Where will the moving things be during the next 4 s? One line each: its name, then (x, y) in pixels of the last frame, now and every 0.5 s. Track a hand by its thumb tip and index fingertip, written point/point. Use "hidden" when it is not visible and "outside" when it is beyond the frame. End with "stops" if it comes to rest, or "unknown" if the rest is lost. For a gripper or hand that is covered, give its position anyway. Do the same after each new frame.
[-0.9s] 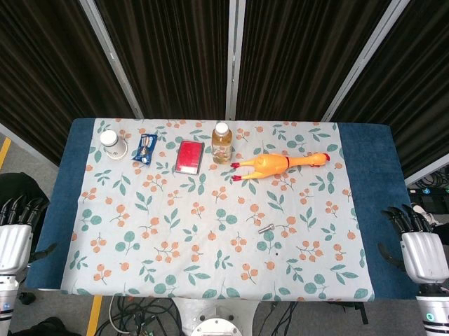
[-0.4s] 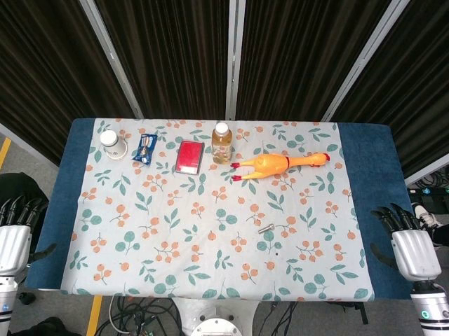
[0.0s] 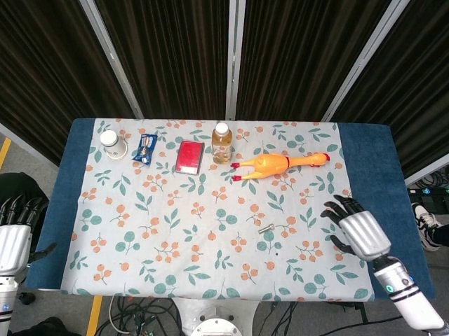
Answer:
silver metal bolt: (266, 229) (266, 229) hidden hidden hidden (267, 220) stops
right robot hand: (331, 236)/(321, 215) (279, 228)/(268, 214) (263, 230)/(251, 218) (260, 232)/(249, 221) (261, 231)/(251, 221) (267, 223)/(262, 219) (269, 219)/(265, 214) (276, 216)/(269, 204) (307, 210)/(297, 188)

